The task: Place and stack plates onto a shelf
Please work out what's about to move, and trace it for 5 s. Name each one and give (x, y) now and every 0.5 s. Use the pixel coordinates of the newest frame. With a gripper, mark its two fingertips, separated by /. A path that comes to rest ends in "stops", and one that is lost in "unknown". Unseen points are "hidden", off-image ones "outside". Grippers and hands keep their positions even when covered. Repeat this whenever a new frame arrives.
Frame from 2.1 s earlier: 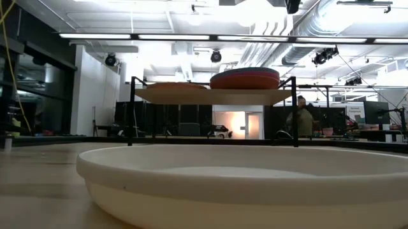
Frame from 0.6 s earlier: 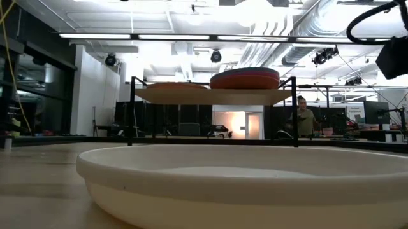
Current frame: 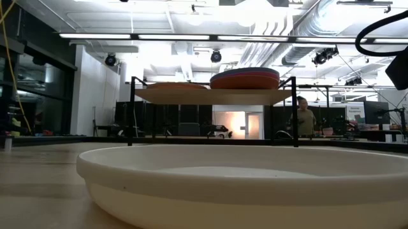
dark green plate: hidden hidden hidden (204, 21) (217, 37) (231, 53) (243, 67) (244, 73) stops
robot's left gripper: outside outside outside outside outside outside outside outside outside outside (144, 94)/(143, 82)
robot's right gripper: outside outside (255, 8)/(255, 8) (242, 35)/(242, 35) (267, 54)/(267, 54) (268, 69)/(268, 69) (267, 68)/(271, 70) (245, 36)/(247, 40) (242, 19)/(242, 19) (285, 19)/(285, 19) (285, 9)/(285, 9)

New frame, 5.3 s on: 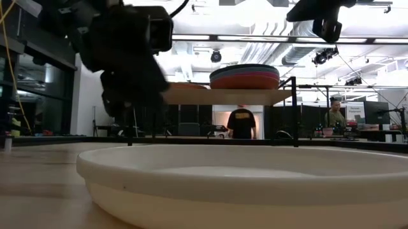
cream white plate: (251, 186) (251, 186) (251, 186) (234, 141) (189, 26) (161, 30) (175, 39) (179, 50) (179, 74) stops
robot's left gripper: (164, 110)/(166, 94) (168, 119)/(172, 107) (164, 132)/(169, 122) (178, 166)/(183, 162) (177, 50)/(177, 50) (135, 30)/(135, 30) (155, 36)/(155, 36) (157, 54)/(157, 54) (156, 73)/(156, 73) stops
robot's right gripper: (287, 19)/(287, 19) (290, 24)/(290, 25) (289, 26)/(289, 26) (288, 26)/(288, 26) (287, 23)/(287, 23) (282, 22)/(282, 22) (281, 22)/(281, 22) (278, 26)/(278, 27) (266, 40)/(267, 40) (258, 7)/(258, 7) outside

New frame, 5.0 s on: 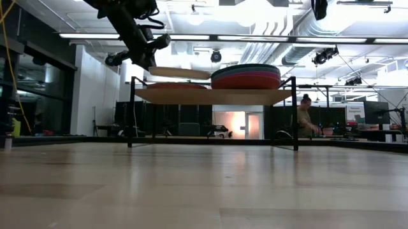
cream white plate: (180, 73) (176, 76) (178, 82) stops
robot's left gripper: (156, 74)/(156, 74) (152, 73)/(152, 73) (154, 79)/(156, 79) (154, 72)/(160, 71) (164, 34)/(170, 27) outside outside outside outside outside outside
robot's right gripper: outside (274, 1)/(274, 1) (274, 3)/(274, 3) (274, 3)/(274, 3) (274, 3)/(274, 3) (274, 3)/(274, 3) (274, 1)/(274, 1) (274, 0)/(274, 0) (274, 0)/(274, 0) (274, 1)/(274, 1) (276, 6)/(276, 6)

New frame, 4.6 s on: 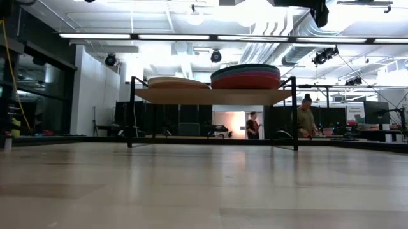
robot's left gripper: outside outside outside (99, 9)/(99, 9) (103, 41)/(103, 41) (103, 45)/(103, 45) stops
robot's right gripper: (275, 2)/(275, 2) (276, 6)/(276, 6) (276, 7)/(276, 7) (277, 7)/(277, 7) (278, 6)/(278, 6) (301, 4)/(301, 4) outside outside (312, 23)/(312, 23) (313, 17)/(313, 17) (313, 30)/(313, 30)

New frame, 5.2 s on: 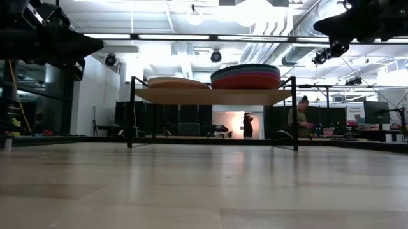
robot's right gripper: (314, 28)/(314, 28) (316, 39)/(316, 39) (316, 62)/(316, 62) stops

